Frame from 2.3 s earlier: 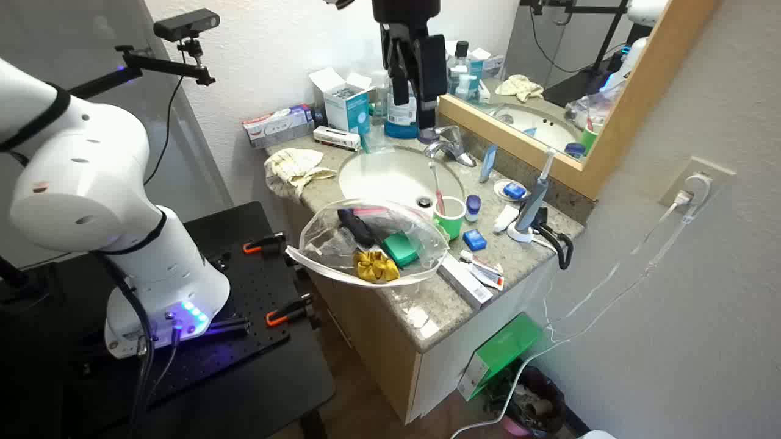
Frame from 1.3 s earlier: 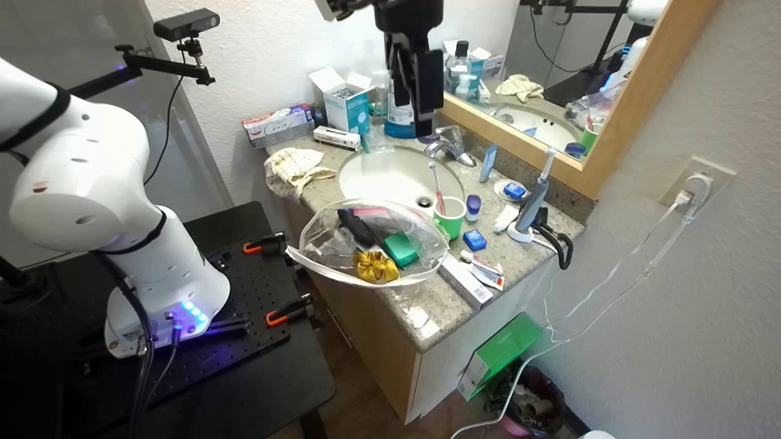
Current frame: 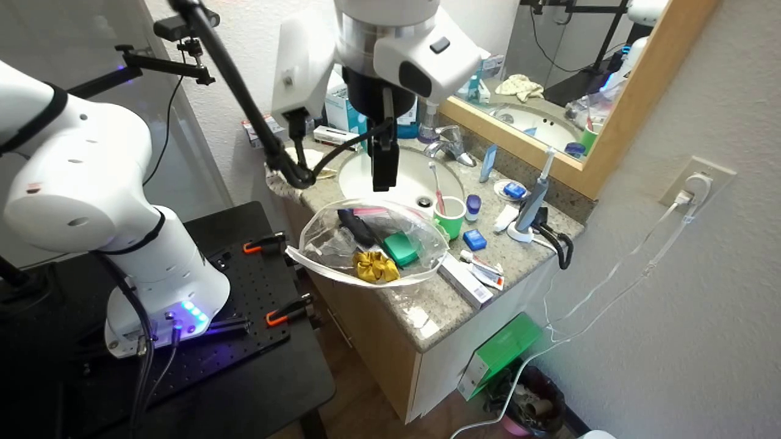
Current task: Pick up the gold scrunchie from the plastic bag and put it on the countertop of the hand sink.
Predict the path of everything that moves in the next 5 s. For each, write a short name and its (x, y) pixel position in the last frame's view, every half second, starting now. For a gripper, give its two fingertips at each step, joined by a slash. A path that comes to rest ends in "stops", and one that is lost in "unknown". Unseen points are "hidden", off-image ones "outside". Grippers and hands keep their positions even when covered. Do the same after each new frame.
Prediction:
gripper: (383, 187)/(377, 140) (371, 208)/(367, 160) (368, 217)/(365, 170) (374, 220)/(374, 174) (385, 231)/(387, 185) (384, 245)/(390, 205) (383, 256)/(390, 212) (384, 252)/(390, 209) (364, 257)/(371, 217) (333, 296)/(349, 254) (336, 298)/(349, 255)

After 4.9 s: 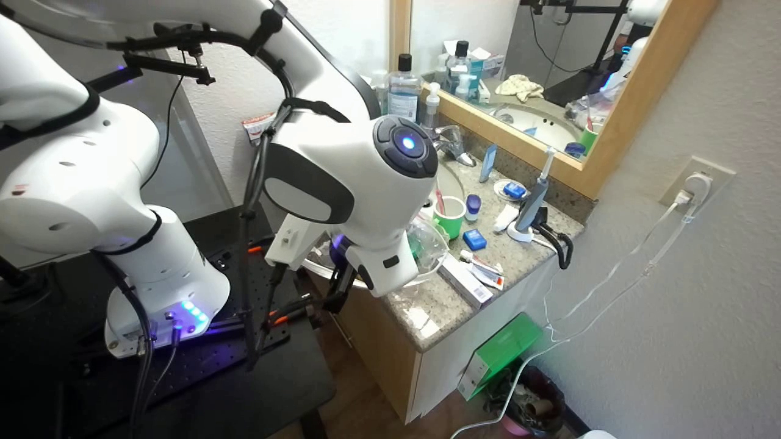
gripper: (333, 302)/(348, 259) (344, 284)/(352, 242) (354, 277)/(356, 233) (364, 282)/(368, 238) (373, 282)/(376, 238) (373, 289)/(375, 250) (374, 286)/(375, 256) (377, 277)/(377, 258) (378, 268)/(378, 266) stops

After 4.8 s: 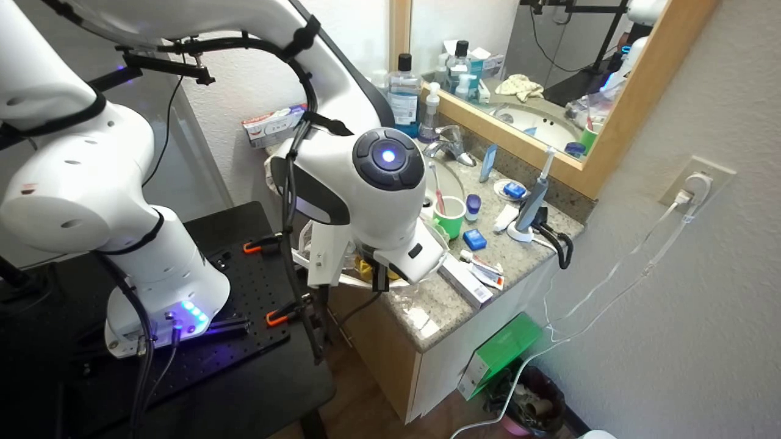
gold scrunchie: (377, 267) (376, 262) (373, 252) (379, 223) (381, 190) (360, 139) (335, 106) (320, 103) (306, 104) (301, 113) (303, 128)
gripper: (379, 273)/(379, 270) (380, 266)/(379, 263) (378, 255)/(378, 253) (386, 238)/(385, 235) (383, 193)/(382, 190) (361, 135)/(360, 133) (337, 104)/(336, 102) (323, 101)/(322, 100) (306, 99)/(305, 98) (302, 110)/(300, 109) (306, 124)/(304, 124)

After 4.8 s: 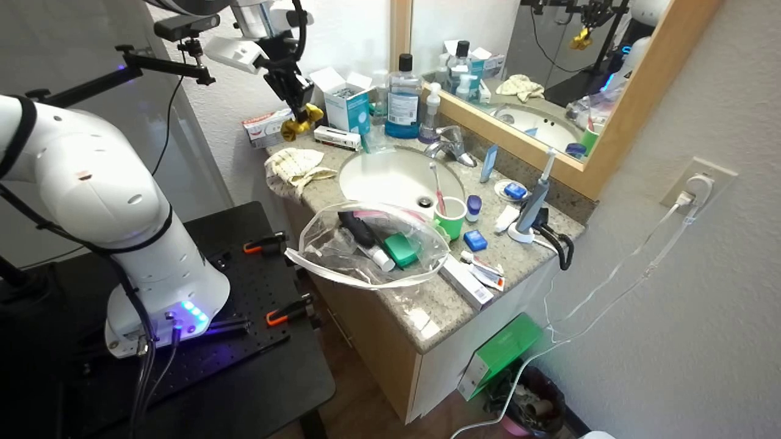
gold scrunchie: (301, 122) (304, 137) (307, 151) (308, 156) (311, 160) (311, 167) (311, 174) (312, 180) (317, 185) (323, 190) (323, 190)
gripper: (304, 119)/(303, 118) (309, 133)/(307, 132) (311, 148)/(310, 147) (312, 153)/(311, 152) (315, 158)/(313, 157) (317, 165)/(316, 164) (318, 172)/(317, 171) (317, 178)/(315, 178) (322, 181)/(313, 178) (330, 177)/(309, 170) (332, 171)/(308, 162)

